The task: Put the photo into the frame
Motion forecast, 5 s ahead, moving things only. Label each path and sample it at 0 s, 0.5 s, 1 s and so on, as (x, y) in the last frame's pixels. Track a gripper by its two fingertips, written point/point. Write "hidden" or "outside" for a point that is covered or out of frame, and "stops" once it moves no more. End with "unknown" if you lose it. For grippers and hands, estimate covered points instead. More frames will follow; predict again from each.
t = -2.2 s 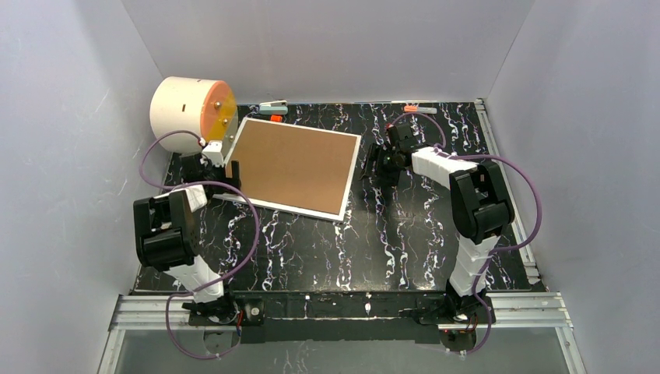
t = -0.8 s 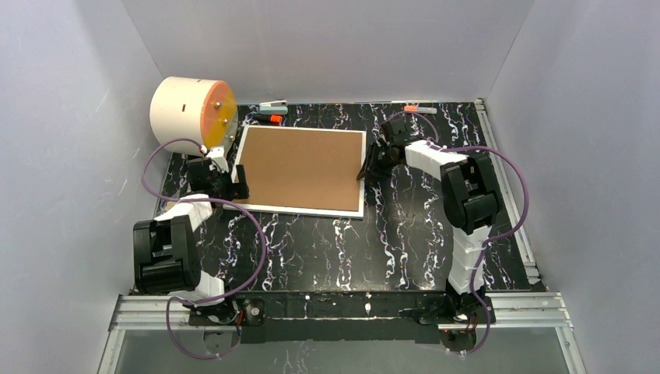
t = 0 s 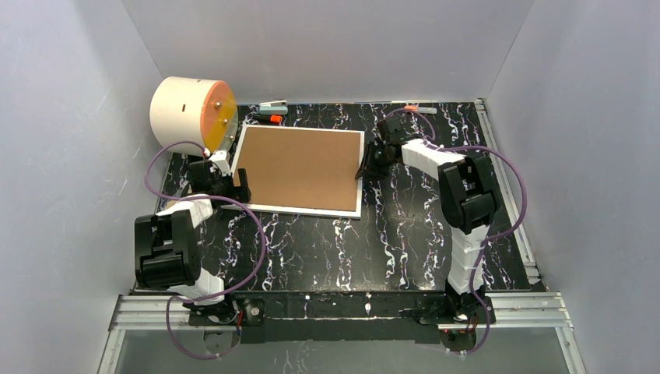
white picture frame with brown backing: (298, 169) (298, 169) (298, 169) (298, 169) (298, 169) (298, 169) (298, 169) (308, 168) (317, 166) stops
robot's left gripper: (224, 195)/(251, 193) (225, 195)/(251, 193) (225, 195)/(251, 193) (225, 195)/(250, 193) (225, 195)/(250, 193) (225, 195)/(250, 193) (224, 197)/(248, 195) (231, 201)/(249, 199) (262, 208)/(280, 209) (266, 130)/(292, 132) (278, 126)/(302, 127)
robot's right gripper: (357, 177)/(364, 179) (354, 177)/(358, 178) (357, 178)/(358, 179) (354, 157)/(363, 159) (349, 148)/(355, 149) (346, 146)/(352, 147) (329, 148)/(335, 149) (334, 150)/(341, 151) (356, 141)/(364, 144) (367, 185)/(384, 198) (367, 193)/(384, 206)

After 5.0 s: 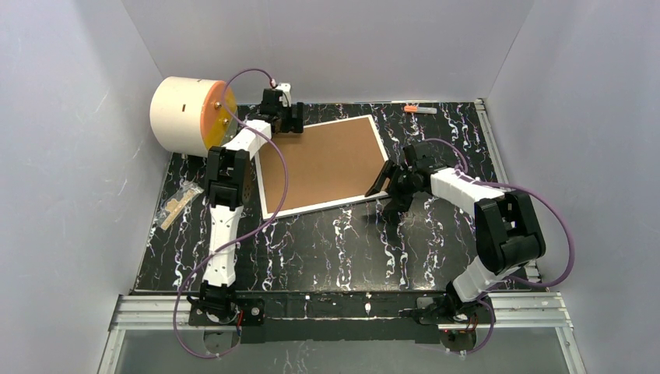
white picture frame with brown backing: (321, 165) (325, 171) (336, 186) (345, 203) stops
robot's left gripper: (278, 126)/(302, 127) (285, 131)/(306, 135) (288, 161)/(306, 161) (285, 203)/(302, 202) (288, 190)/(303, 187) (295, 196)/(304, 194) (296, 196)/(304, 196) (296, 197)/(301, 197) (293, 203)/(307, 204) (289, 206)/(303, 208) (268, 196)/(296, 196)
robot's right gripper: (367, 195)/(384, 208) (369, 201)/(386, 214) (373, 202)/(390, 216) (390, 188)/(406, 202) (392, 185)/(407, 198) (393, 186)/(406, 199) (393, 186)/(405, 199) (395, 187)/(406, 199) (395, 189)/(406, 200) (394, 193)/(406, 204) (395, 187)/(410, 198)

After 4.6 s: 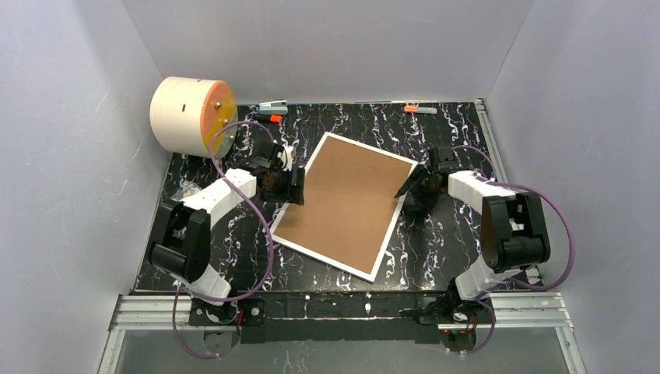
white picture frame with brown backing: (345, 204) (345, 204) (357, 207) (368, 210) stops
robot's left gripper: (279, 201)/(303, 202) (273, 207)/(296, 206) (297, 229)/(305, 229) (304, 231)/(315, 230) (301, 248)/(307, 247) (306, 249)/(311, 248) (306, 250)/(311, 248) (306, 250)/(310, 248) (305, 250)/(310, 248) (305, 250)/(310, 248) (303, 244)/(312, 242)
robot's right gripper: (397, 196)/(411, 209) (389, 185)/(404, 195) (356, 184)/(366, 189) (337, 196)/(342, 200) (313, 225)/(314, 226) (313, 230)/(313, 230) (312, 231)/(313, 231) (314, 231)/(314, 231) (317, 232)/(317, 232) (318, 232)/(320, 233) (338, 207)/(344, 211)

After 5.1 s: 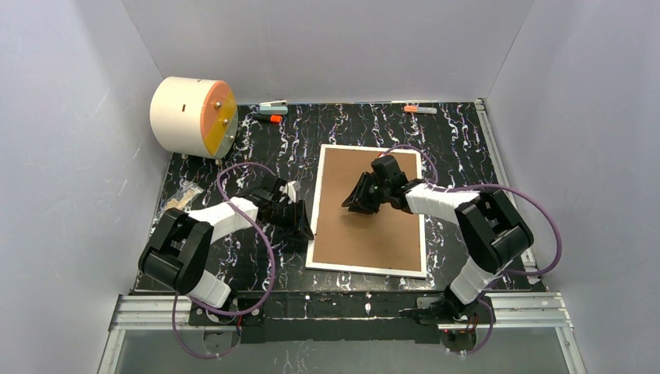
robot's left gripper: (303, 239)/(312, 237) (313, 226)/(318, 224) (313, 226)/(316, 225) (313, 226)/(316, 225) (313, 226)/(316, 225) (314, 225)/(318, 224) (314, 226)/(318, 225) (315, 226)/(318, 224) (315, 214)/(324, 211) (318, 196)/(322, 195) (317, 196)/(321, 195)
robot's right gripper: (343, 205)/(349, 208) (334, 208)/(339, 211) (321, 202)/(322, 203) (315, 197)/(316, 198) (317, 199)/(318, 200) (320, 199)/(322, 200) (321, 199)/(325, 201) (324, 197)/(330, 200) (335, 175)/(338, 177) (322, 175)/(323, 176) (322, 174)/(323, 175)

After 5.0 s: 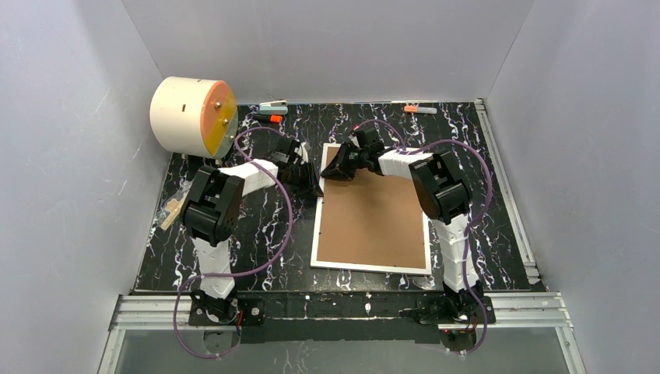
white picture frame with brown backing: (371, 209) (371, 209) (371, 209) (371, 209) (371, 209) (371, 209) (371, 209) (361, 205) (350, 202) stops
robot's left gripper: (317, 196)/(321, 195) (317, 196)/(321, 195) (317, 196)/(321, 195) (317, 196)/(321, 195) (317, 196)/(321, 194) (300, 191)/(315, 190) (303, 202)/(322, 200) (316, 181)/(332, 178) (317, 164)/(333, 163) (287, 161)/(307, 157) (267, 206)/(280, 201)
robot's right gripper: (323, 174)/(324, 175) (324, 173)/(324, 173) (325, 174)/(326, 174) (327, 175)/(328, 176) (336, 169)/(340, 172) (410, 169)/(422, 178) (415, 215)/(436, 231) (388, 229)/(405, 243) (347, 247)/(367, 255) (340, 213)/(356, 214) (286, 210)/(289, 210)

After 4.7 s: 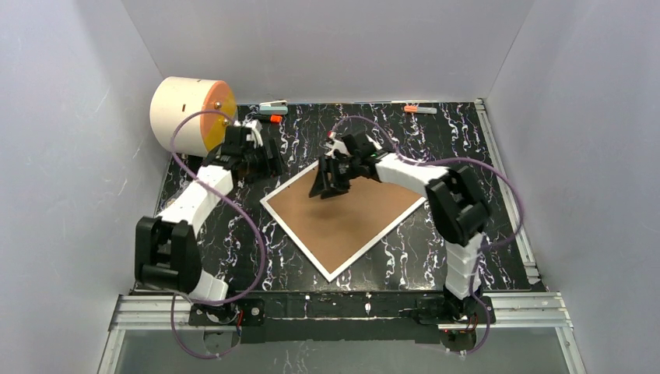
white picture frame with brown backing: (345, 201) (345, 201) (345, 201) (345, 201) (345, 201) (345, 201) (345, 201) (345, 201) (345, 201) (353, 189) (355, 188)
robot's left gripper: (268, 177)/(289, 171) (268, 217)/(277, 213) (271, 219)/(278, 215) (272, 218)/(278, 215) (272, 218)/(278, 215) (272, 218)/(278, 215) (272, 218)/(277, 215) (272, 218)/(277, 215) (272, 217)/(286, 210) (278, 194)/(294, 186) (278, 180)/(296, 172)
robot's right gripper: (309, 195)/(320, 197) (279, 220)/(281, 220) (285, 224)/(286, 225) (284, 225)/(284, 225) (284, 225)/(285, 225) (283, 224)/(287, 225) (283, 224)/(288, 225) (294, 219)/(299, 220) (336, 166)/(349, 169) (398, 151)/(417, 159) (419, 151)/(438, 163)

